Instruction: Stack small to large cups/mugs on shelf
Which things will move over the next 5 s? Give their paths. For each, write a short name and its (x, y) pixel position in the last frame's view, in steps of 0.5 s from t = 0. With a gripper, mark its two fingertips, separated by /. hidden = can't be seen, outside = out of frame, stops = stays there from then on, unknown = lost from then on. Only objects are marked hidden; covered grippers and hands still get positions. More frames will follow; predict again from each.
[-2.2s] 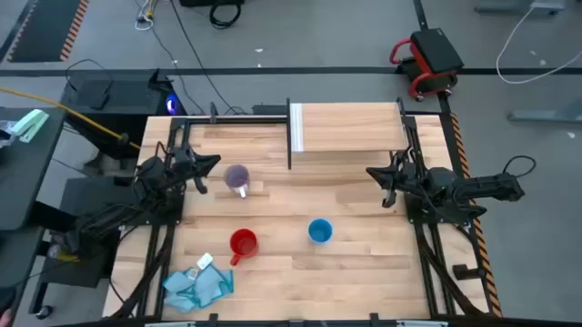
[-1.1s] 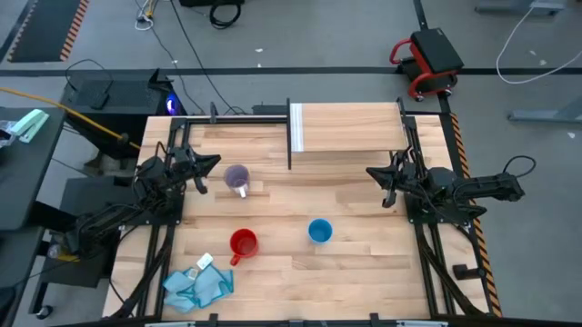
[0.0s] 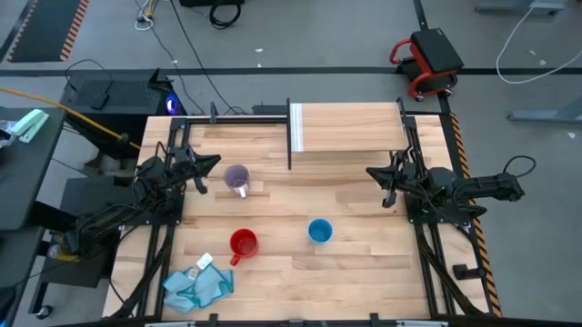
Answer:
red mug: (243, 245) (243, 245) (243, 245) (243, 245) (243, 245) (243, 245) (243, 245) (244, 245) (253, 251) stops
robot's left gripper: (221, 156)/(222, 157) (220, 155)/(220, 156) (206, 157)/(206, 159) (226, 168)/(226, 170) (230, 183)/(230, 184) (224, 206)/(224, 207) (223, 224)/(223, 225) (233, 237)/(234, 238) (242, 243)/(242, 244) stops
robot's right gripper: (366, 169)/(366, 168) (368, 167)/(368, 166) (381, 162)/(381, 161) (351, 170)/(351, 168) (318, 190)/(318, 188) (303, 214)/(303, 212) (294, 222)/(294, 220) (293, 224)/(293, 222) (297, 231)/(297, 229) (309, 243)/(309, 241) (316, 266)/(316, 264)

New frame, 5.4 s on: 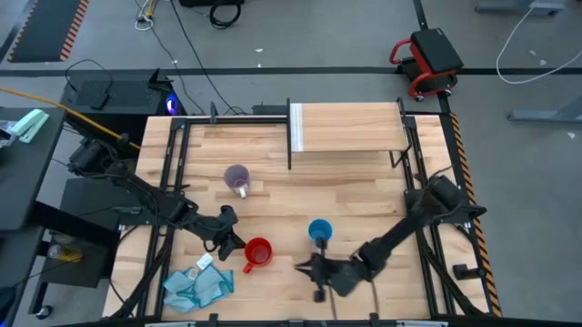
blue plastic cup: (319, 232) (308, 250) (312, 253) (311, 257) (312, 261) stops
robot's left gripper: (246, 245)/(246, 247) (247, 245)/(247, 247) (247, 245)/(247, 247) (248, 244)/(248, 245) (249, 240)/(249, 242) (250, 238)/(250, 240) (250, 237)/(251, 239) (251, 234)/(251, 236) (248, 236)/(248, 237) (246, 231)/(246, 232) (246, 231)/(246, 232)
robot's right gripper: (294, 268)/(294, 266) (278, 271)/(278, 269) (293, 258)/(293, 256) (304, 252)/(304, 249) (323, 270)/(325, 265) (323, 264)/(325, 259) (324, 264)/(325, 259) (330, 274)/(331, 269) (331, 278)/(332, 272) (332, 279)/(332, 274) (327, 271)/(328, 266)

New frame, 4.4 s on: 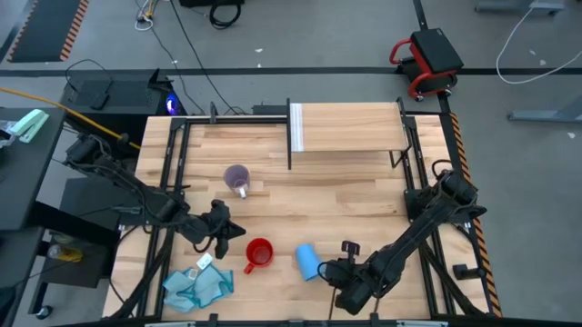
blue plastic cup: (309, 262) (309, 262) (309, 261) (306, 261) (301, 262) (303, 255) (323, 229) (344, 226) (357, 230) (366, 233) (364, 233)
robot's right gripper: (332, 278)/(332, 272) (327, 272)/(327, 267) (326, 273)/(326, 269) (320, 266)/(321, 261) (315, 256)/(315, 255) (315, 249)/(315, 249) (339, 218)/(339, 218) (358, 219)/(358, 219) (366, 223)/(367, 223) (375, 227)/(375, 227) (371, 229)/(374, 226)

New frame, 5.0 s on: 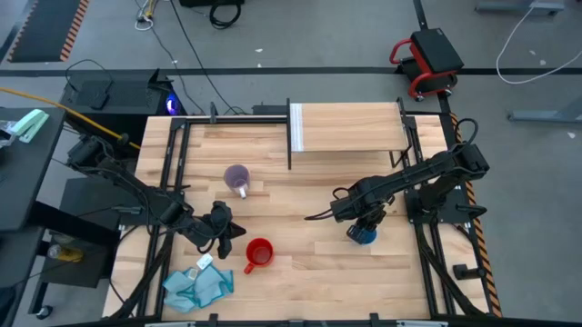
red mug: (259, 253) (259, 253) (259, 253) (264, 252) (271, 249) (282, 243) (289, 238) stops
robot's left gripper: (246, 231)/(246, 232) (245, 230)/(246, 232) (235, 242)/(235, 244) (241, 260)/(242, 261) (263, 258)/(263, 260) (276, 249)/(277, 250) (278, 242)/(279, 244) stops
robot's right gripper: (371, 229)/(374, 226) (363, 224)/(366, 220) (323, 261)/(324, 255) (320, 264)/(320, 259) (312, 259)/(313, 253) (302, 249)/(303, 244) (303, 240)/(304, 236) (303, 263)/(303, 258) (299, 269)/(299, 263) (300, 273)/(301, 267) (293, 262)/(295, 256)

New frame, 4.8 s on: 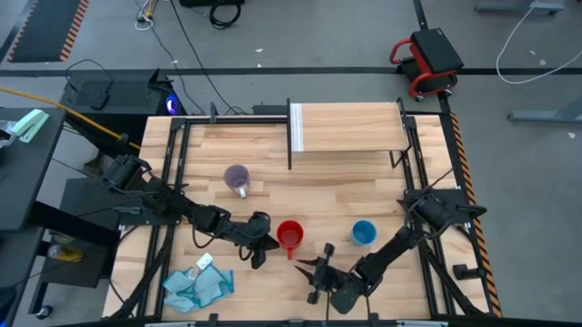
red mug: (290, 236) (289, 235) (290, 235) (292, 235) (301, 234) (310, 232) (331, 201) (357, 150) (381, 132) (377, 134) (378, 126)
robot's left gripper: (279, 244)/(280, 246) (279, 244)/(280, 246) (279, 244)/(280, 246) (279, 244)/(280, 246) (279, 245)/(280, 246) (276, 244)/(276, 245) (276, 244)/(276, 245) (276, 244)/(277, 245) (277, 243)/(277, 244) (278, 237)/(279, 238) (280, 232)/(280, 234)
robot's right gripper: (295, 266)/(297, 260) (290, 260)/(292, 255) (286, 260)/(288, 255) (284, 259)/(285, 254) (285, 257)/(285, 256) (292, 265)/(293, 264) (323, 230)/(323, 229) (342, 176)/(343, 175) (365, 152)/(366, 151) (362, 150)/(362, 150) (362, 140)/(363, 139)

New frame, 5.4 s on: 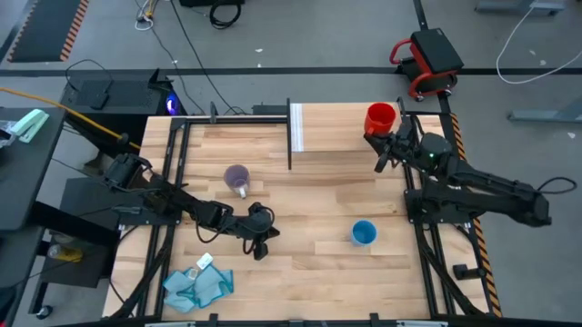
robot's right gripper: (364, 134)/(365, 134) (365, 135)/(365, 135) (364, 137)/(366, 134) (365, 134)/(368, 131) (365, 137)/(369, 134) (365, 141)/(370, 138) (372, 143)/(377, 141) (376, 146)/(379, 145) (369, 131)/(369, 130) (360, 122)/(360, 122) (362, 130)/(362, 130)

